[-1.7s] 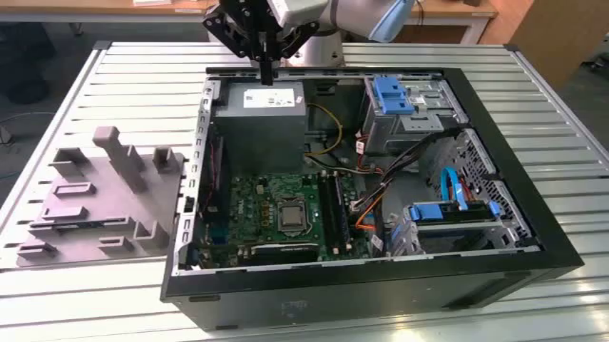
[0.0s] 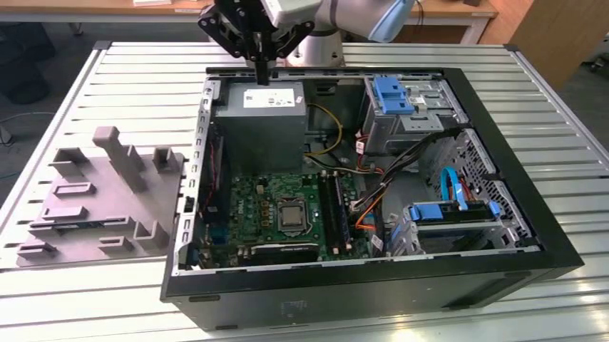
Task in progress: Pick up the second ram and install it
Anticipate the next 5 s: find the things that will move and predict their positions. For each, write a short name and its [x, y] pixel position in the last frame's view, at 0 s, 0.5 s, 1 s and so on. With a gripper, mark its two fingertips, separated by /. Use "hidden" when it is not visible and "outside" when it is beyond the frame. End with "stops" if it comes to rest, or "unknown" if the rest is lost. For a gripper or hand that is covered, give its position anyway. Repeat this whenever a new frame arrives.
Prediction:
gripper: [265, 85]/[265, 85] [259, 86]/[258, 86] [251, 86]/[250, 86] [245, 86]/[244, 86] [238, 87]/[237, 87] [229, 87]/[229, 87] [219, 88]/[219, 88] [210, 89]/[209, 89] [200, 89]/[200, 89] [191, 90]/[191, 90] [182, 90]/[181, 90]

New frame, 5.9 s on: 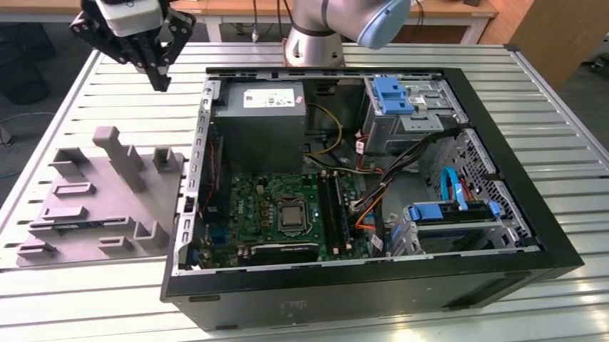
gripper: [166, 92]/[165, 92] [155, 93]/[154, 93] [147, 94]/[146, 94] [135, 95]/[134, 95] [125, 97]/[124, 97] [118, 99]/[118, 99] [112, 100]/[111, 100] [105, 102]/[105, 102] [100, 103]/[100, 103] stops

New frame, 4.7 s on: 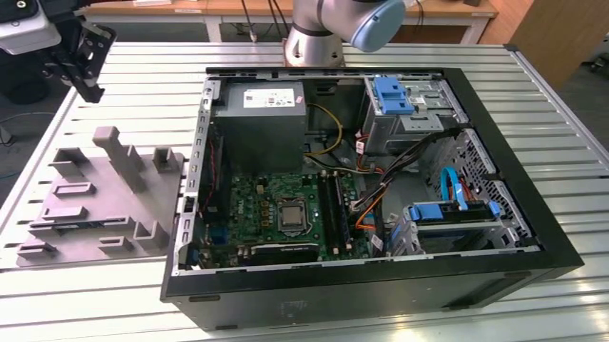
gripper: [99, 104]/[99, 104] [97, 108]/[97, 108] [94, 114]/[93, 113] [90, 121]/[89, 121] [84, 129]/[84, 129] [78, 137]/[77, 137] [72, 146]/[72, 146] [67, 153]/[67, 153] [62, 160]/[62, 160] [56, 166]/[56, 166] [55, 173]/[54, 173]

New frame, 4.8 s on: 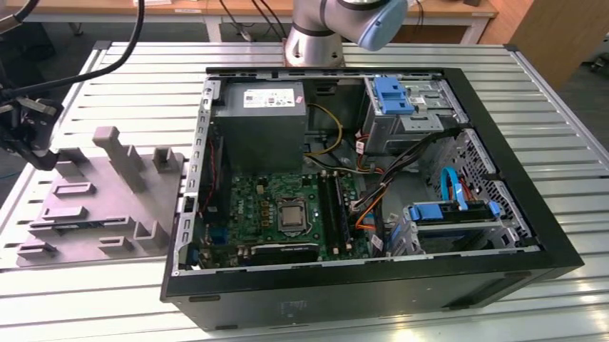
gripper: [55, 170]/[54, 170] [54, 176]/[54, 176] [55, 181]/[55, 181] [58, 186]/[57, 186] [57, 189]/[57, 189] [57, 193]/[57, 193] [58, 197]/[57, 197] stops

